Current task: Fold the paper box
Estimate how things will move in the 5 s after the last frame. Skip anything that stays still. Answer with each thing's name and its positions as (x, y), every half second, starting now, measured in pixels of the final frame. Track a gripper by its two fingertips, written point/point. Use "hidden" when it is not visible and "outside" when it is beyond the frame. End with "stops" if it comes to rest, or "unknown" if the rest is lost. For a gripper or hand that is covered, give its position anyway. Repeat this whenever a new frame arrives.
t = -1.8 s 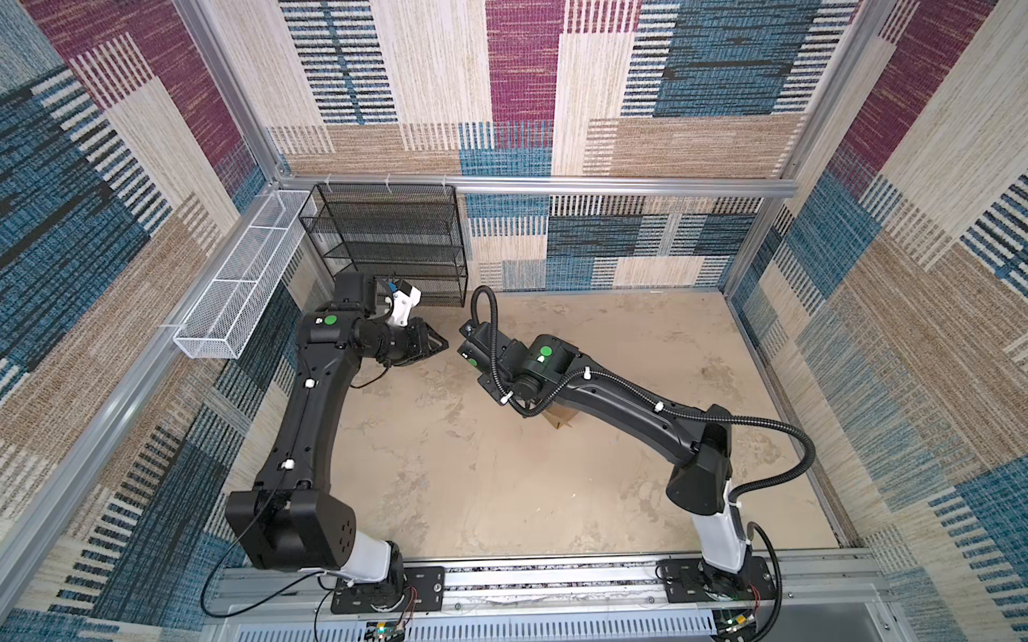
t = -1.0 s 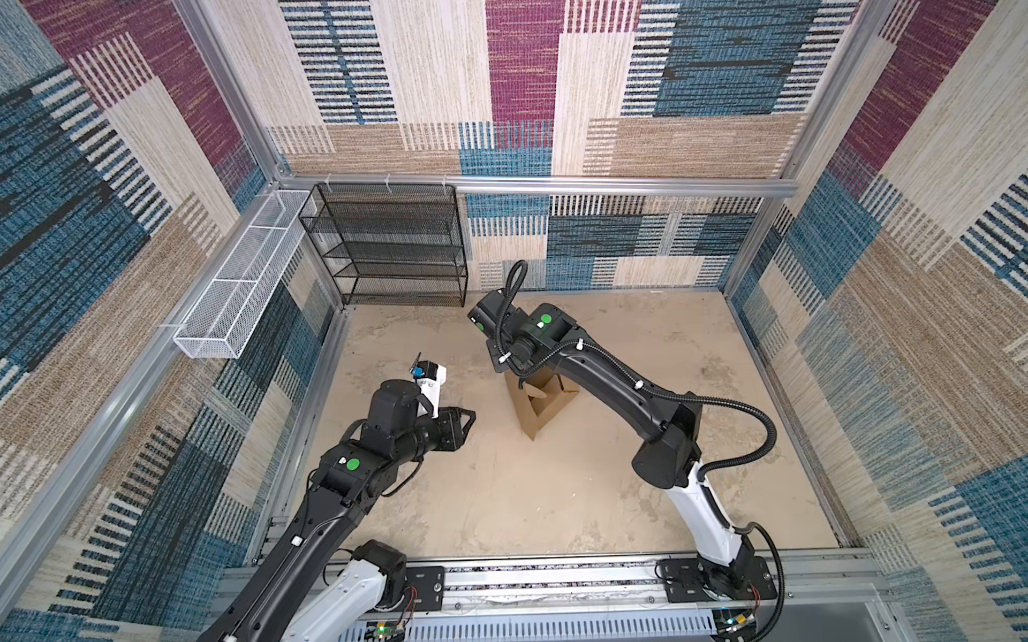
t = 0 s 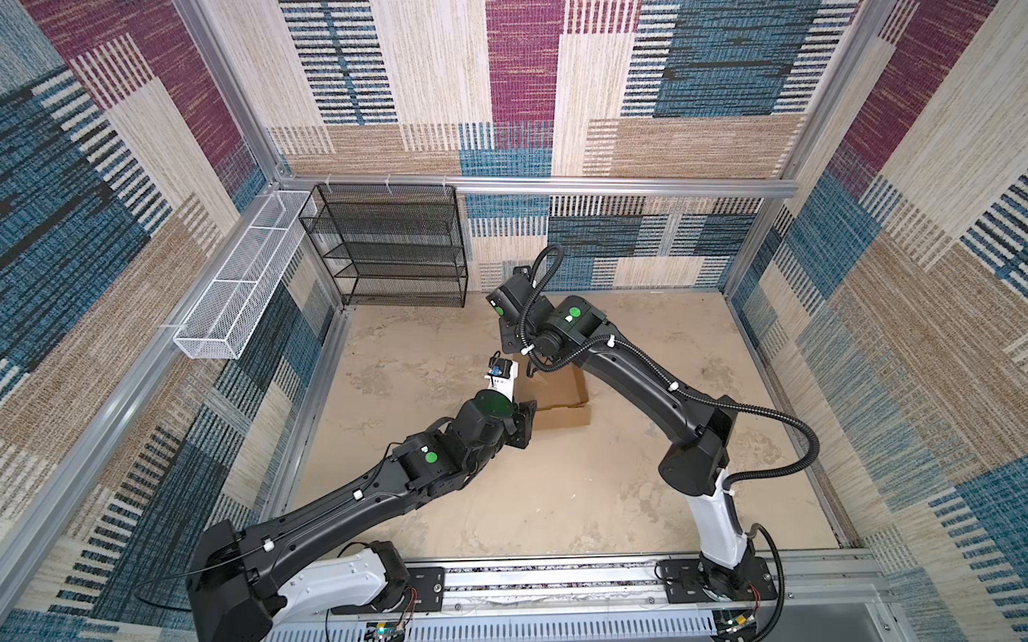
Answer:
robot's left gripper: (513, 398)/(535, 403) (526, 394)/(542, 397) (533, 397)/(534, 397) (530, 397)/(539, 398) (534, 402)/(548, 404) (539, 399)/(540, 399) (537, 400)/(538, 400) (525, 403)/(526, 403) (514, 397)/(526, 399) (508, 391)/(521, 393) (506, 384)/(521, 385)
robot's right gripper: (522, 327)/(523, 327) (519, 327)/(520, 327) (518, 328)/(520, 327) (517, 327)/(518, 327) (516, 328)/(517, 328) (515, 328)/(517, 327) (509, 329)/(522, 328) (515, 324)/(541, 322) (550, 320)/(574, 318) (572, 329)/(589, 325) (562, 327)/(577, 321)

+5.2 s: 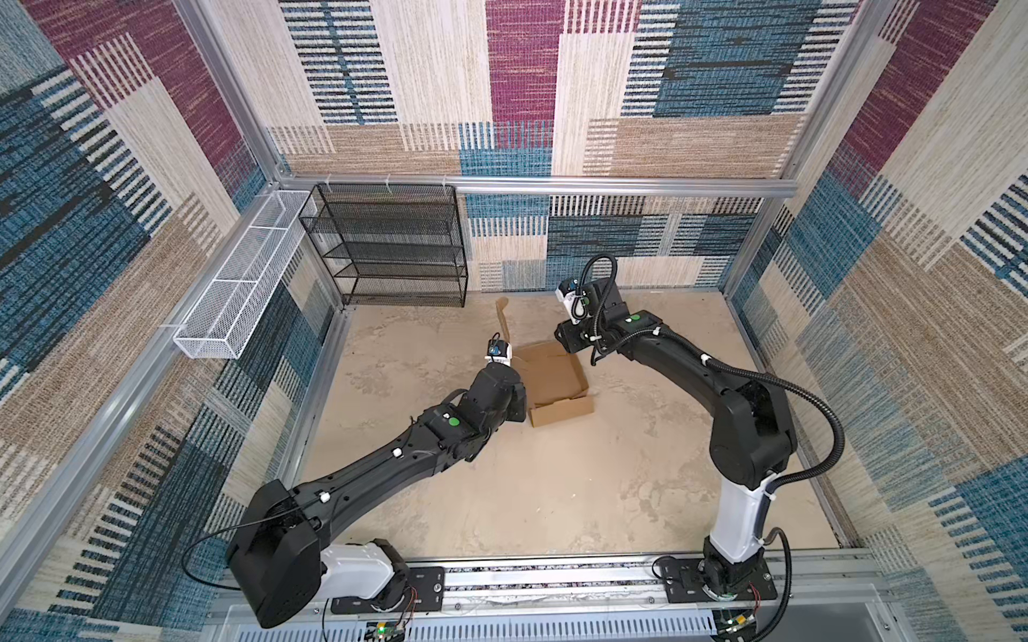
robot's left gripper: (506, 384)/(522, 386) (493, 387)/(501, 387) (489, 363)/(490, 363) (511, 334)/(512, 334) (521, 327)/(522, 327) (514, 327)/(515, 327) (459, 329)/(465, 328) (437, 388)/(451, 384) (444, 426)/(456, 422) (461, 437)/(472, 433) (473, 435)/(485, 430)
robot's right gripper: (556, 335)/(569, 328) (548, 362)/(552, 360) (526, 373)/(528, 372) (520, 381)/(521, 380) (502, 388)/(505, 387) (536, 399)/(544, 397) (580, 425)/(596, 426) (583, 426)/(600, 427) (581, 425)/(591, 426) stops

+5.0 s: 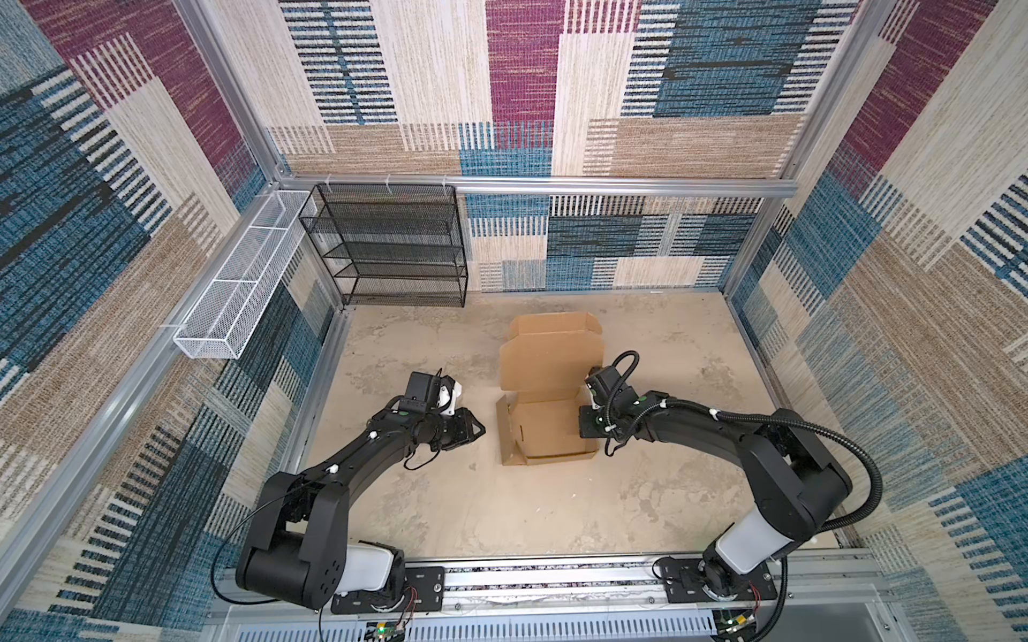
brown cardboard box: (549, 392) (549, 386) (549, 382) (551, 381) (551, 377) (540, 377) (540, 379) (537, 377) (531, 375) (526, 385) (524, 393)
robot's left gripper: (473, 435)/(485, 430) (485, 431)/(495, 426) (491, 424)/(502, 418) (499, 411)/(508, 406) (512, 409)/(521, 405) (505, 412)/(519, 409) (502, 413)/(514, 413) (499, 414)/(500, 414) (493, 415)/(495, 415) (489, 422)/(492, 422) (486, 434)/(488, 434)
robot's right gripper: (585, 424)/(586, 424) (582, 413)/(583, 413) (581, 408)/(582, 408) (578, 403)/(579, 403) (574, 400)/(576, 400) (569, 398)/(571, 397) (565, 398)/(566, 398) (561, 404)/(563, 404) (556, 407)/(560, 407) (555, 411)/(557, 411) (549, 416)/(555, 416)

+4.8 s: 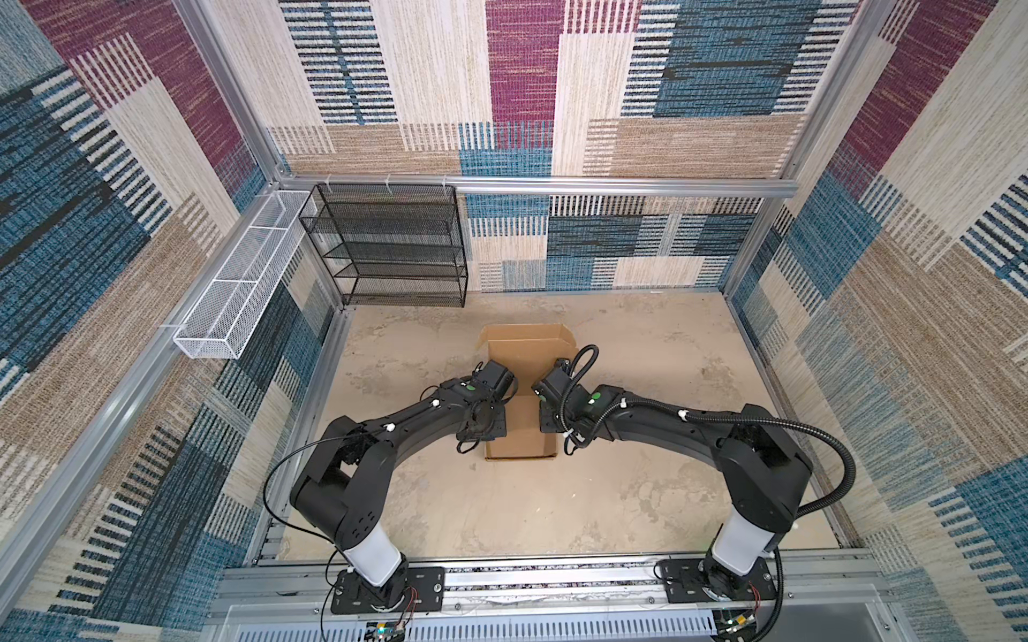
robot's left gripper: (486, 431)/(488, 431) (486, 435)/(488, 435) (486, 436)/(488, 436) (487, 436)/(489, 436) (488, 436)/(490, 436) (488, 435)/(490, 435) (488, 435)/(490, 434) (483, 434)/(495, 433) (482, 428)/(495, 426) (466, 414)/(480, 411) (458, 360)/(476, 360)
robot's right gripper: (551, 415)/(555, 414) (547, 418)/(556, 418) (546, 429)/(558, 428) (550, 430)/(559, 429) (553, 429)/(554, 429) (551, 428)/(560, 427) (550, 421)/(564, 419) (547, 420)/(562, 419) (547, 418)/(563, 417) (553, 409)/(573, 409) (569, 359)/(592, 359)

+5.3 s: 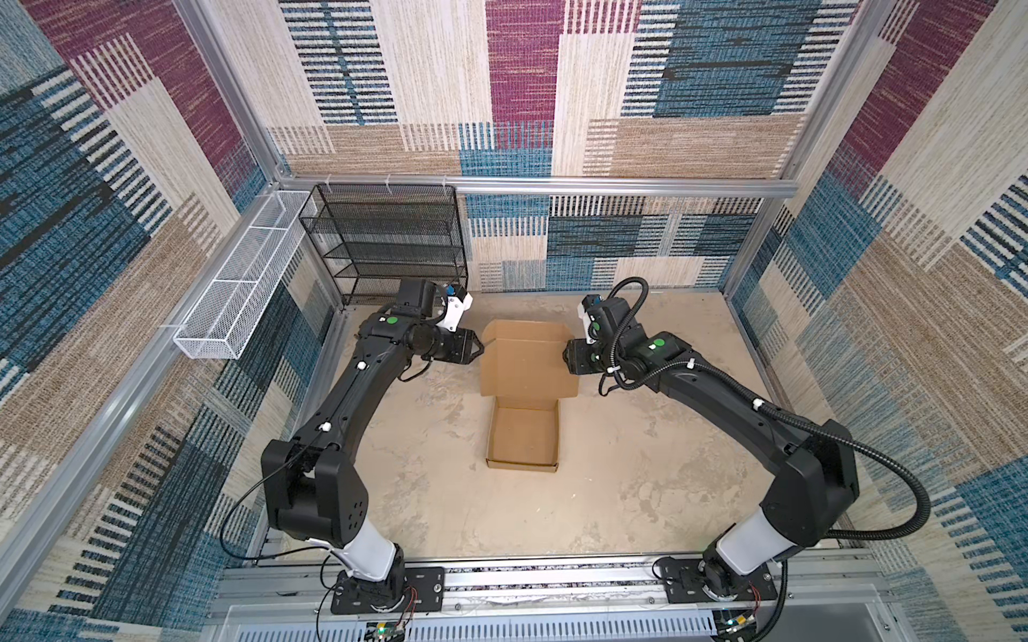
brown cardboard box: (527, 395) (527, 395) (526, 394) (525, 393) (524, 392) (523, 393) (518, 398) (514, 406) (512, 413) (512, 421) (512, 429)
robot's left gripper: (469, 348)/(484, 350) (480, 354)/(492, 356) (485, 356)/(493, 357) (487, 359)/(489, 359) (486, 359)/(488, 359) (484, 357)/(485, 357) (480, 364)/(481, 364) (476, 372)/(477, 372) (476, 381)/(478, 381) (475, 391)/(477, 391) (476, 399)/(477, 399)
robot's right gripper: (565, 355)/(586, 353) (561, 355)/(580, 352) (560, 355)/(574, 353) (558, 355)/(568, 353) (558, 352)/(562, 352) (556, 357)/(557, 356) (550, 363)/(550, 363) (545, 376)/(546, 375) (543, 385)/(544, 385) (544, 394)/(545, 394) (542, 404)/(543, 404)

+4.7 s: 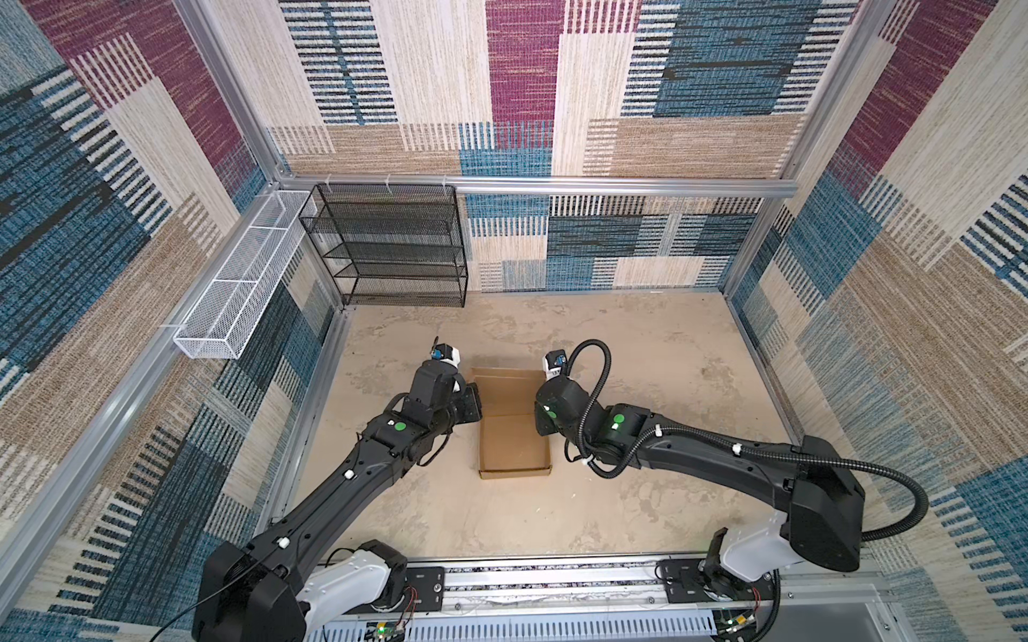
brown cardboard box: (512, 424) (512, 433) (511, 440) (509, 445) (506, 450) (506, 451) stops
robot's left gripper: (476, 394)/(478, 394) (475, 404)/(476, 403) (476, 418)/(478, 417) (474, 434)/(476, 434) (469, 444)/(472, 443) (462, 450)/(473, 448) (457, 459)/(468, 456) (426, 472)/(440, 468) (405, 471)/(421, 465) (417, 465)/(437, 460) (434, 455)/(462, 451)
robot's right gripper: (544, 399)/(544, 399) (542, 409)/(543, 409) (544, 420)/(544, 420) (543, 439)/(545, 438) (536, 462)/(551, 457) (551, 460)/(577, 450) (539, 423)/(564, 411) (505, 403)/(511, 400) (509, 446)/(512, 444) (511, 461)/(514, 459) (508, 445)/(514, 441)

